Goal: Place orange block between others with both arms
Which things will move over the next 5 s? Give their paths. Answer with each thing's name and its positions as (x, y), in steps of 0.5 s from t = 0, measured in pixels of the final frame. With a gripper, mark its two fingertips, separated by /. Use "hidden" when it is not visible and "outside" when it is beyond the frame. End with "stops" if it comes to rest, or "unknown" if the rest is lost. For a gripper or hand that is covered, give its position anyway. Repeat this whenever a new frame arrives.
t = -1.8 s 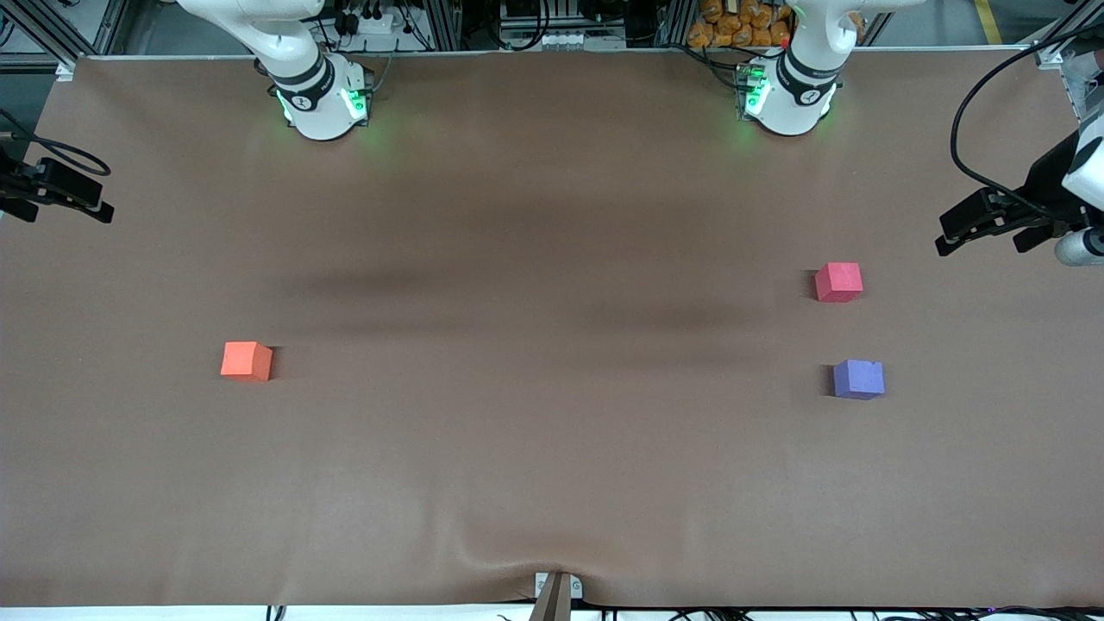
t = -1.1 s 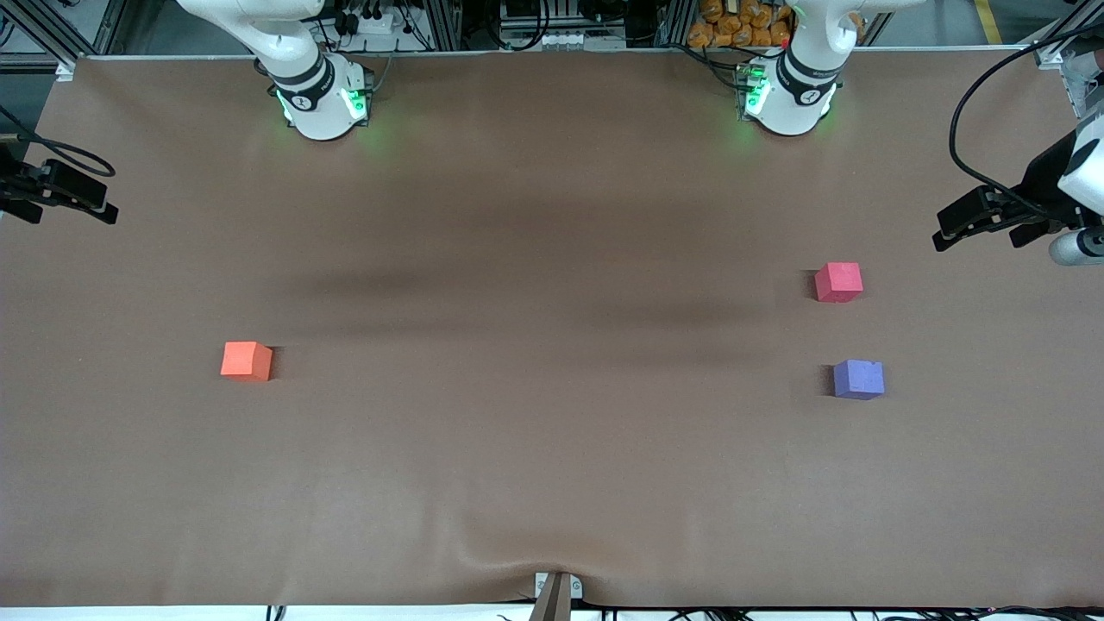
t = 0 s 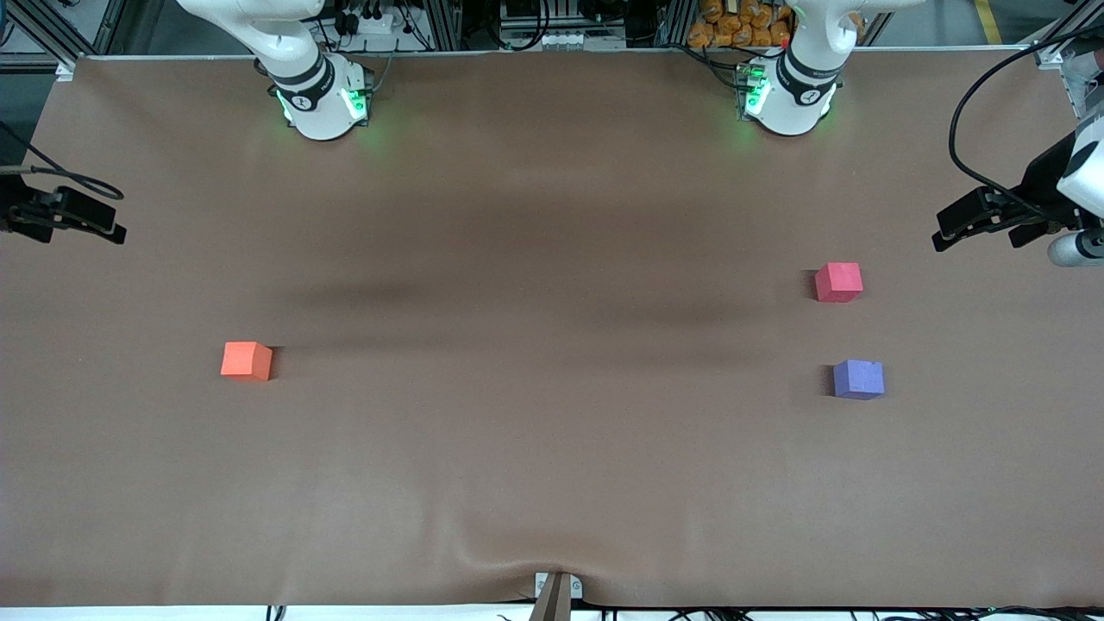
orange block: (247, 361) (247, 361) (247, 361) (247, 361) (247, 361) (247, 361) (247, 361) (247, 371) (312, 374) (438, 357) (502, 342)
robot's right gripper: (54, 236)/(121, 238) (101, 276)/(161, 278) (127, 316)/(181, 320) (187, 364)/(234, 360) (205, 365)/(251, 360) (216, 364)/(260, 359) (229, 365)/(261, 361) (230, 372)/(258, 368) (288, 382)/(316, 373) (429, 349)/(457, 344) (494, 336)/(520, 334)

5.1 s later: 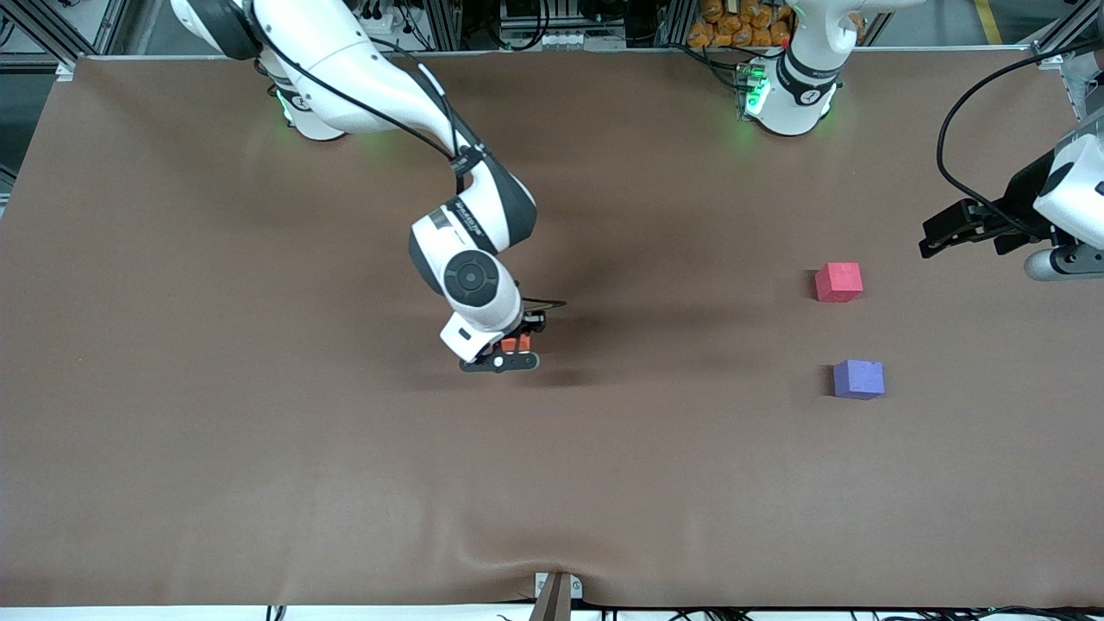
robot's left gripper: (925, 252)/(993, 248) (922, 254)/(990, 250) (921, 254)/(989, 250) (919, 254)/(987, 250) (875, 254)/(943, 252) (762, 267)/(828, 263) (671, 281)/(735, 286) (583, 292)/(640, 296) (538, 305)/(590, 306) (512, 317)/(560, 318) (502, 318)/(549, 318)
robot's right gripper: (498, 333)/(524, 331) (516, 327)/(541, 327) (511, 332)/(556, 331) (437, 350)/(487, 355) (270, 362)/(325, 363) (122, 315)/(178, 313) (53, 250)/(120, 248) (31, 240)/(100, 238) (40, 242)/(109, 239) stops

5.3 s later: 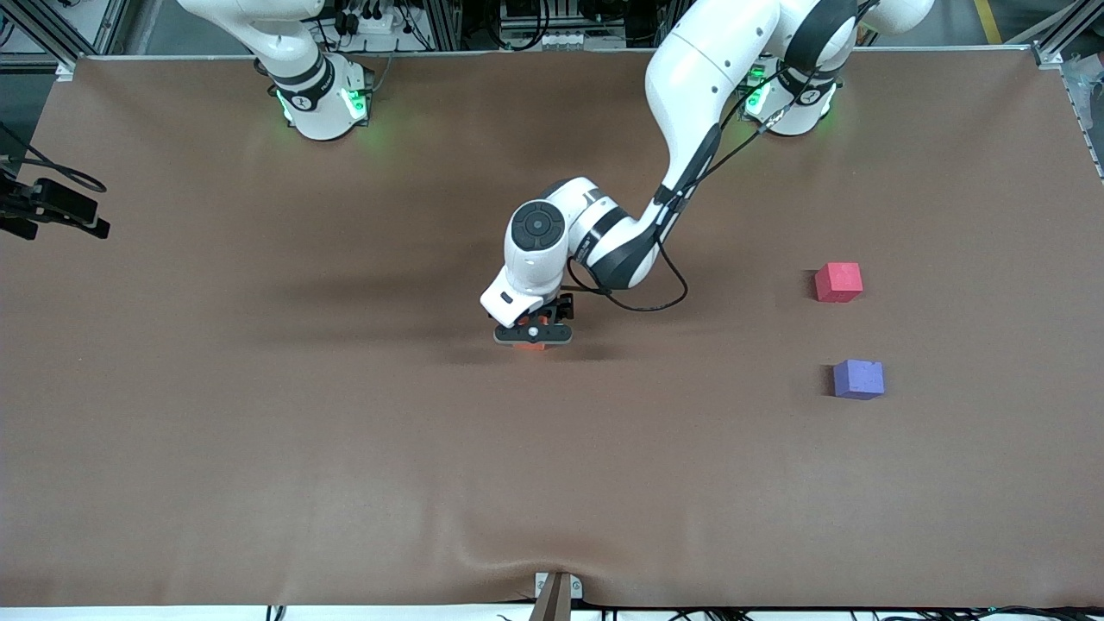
orange block: (530, 328) (530, 330) (530, 332) (543, 337) (592, 342) (661, 345) (723, 345) (780, 336) (838, 327) (867, 324) (862, 328)
robot's left gripper: (507, 319)/(552, 319) (505, 321)/(549, 321) (515, 324)/(542, 325) (518, 325)/(545, 325) (569, 345)/(599, 342) (631, 340)/(661, 337) (718, 341)/(748, 339) (792, 325)/(820, 325) (842, 317)/(870, 317) (857, 317)/(884, 318) (848, 324)/(875, 325)

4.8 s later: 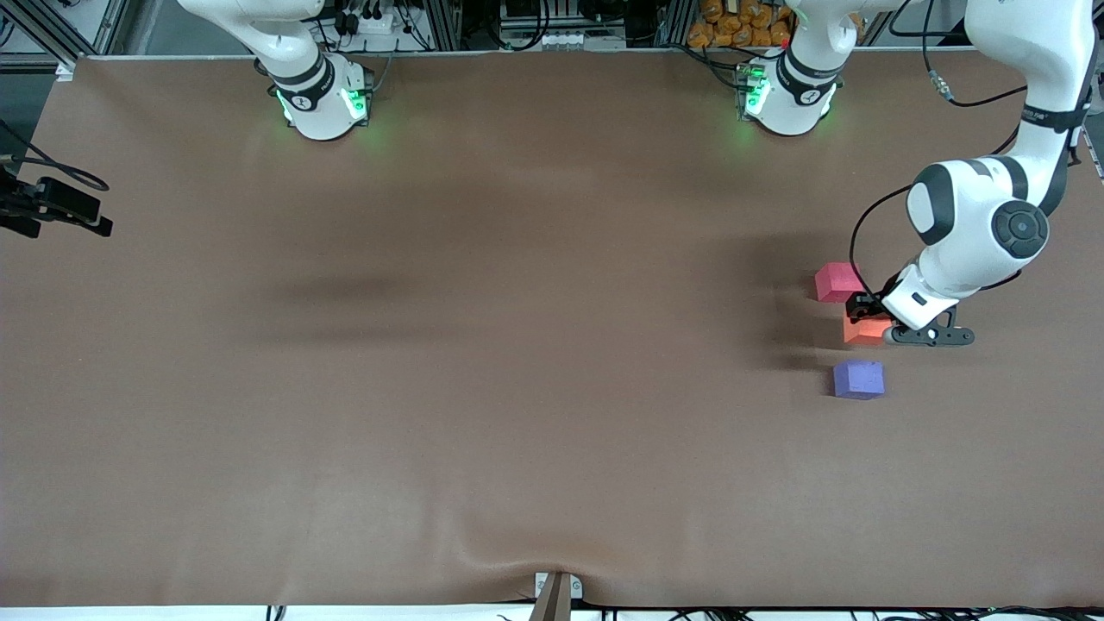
robot's left gripper: (853, 320)/(880, 321) (844, 326)/(870, 327) (836, 328)/(861, 329) (830, 328)/(867, 329) (842, 336)/(888, 337) (863, 346)/(913, 347) (882, 357)/(937, 360) (907, 343)/(969, 347) (948, 275)/(1016, 275) (960, 240)/(1032, 237) (959, 240)/(1030, 237)

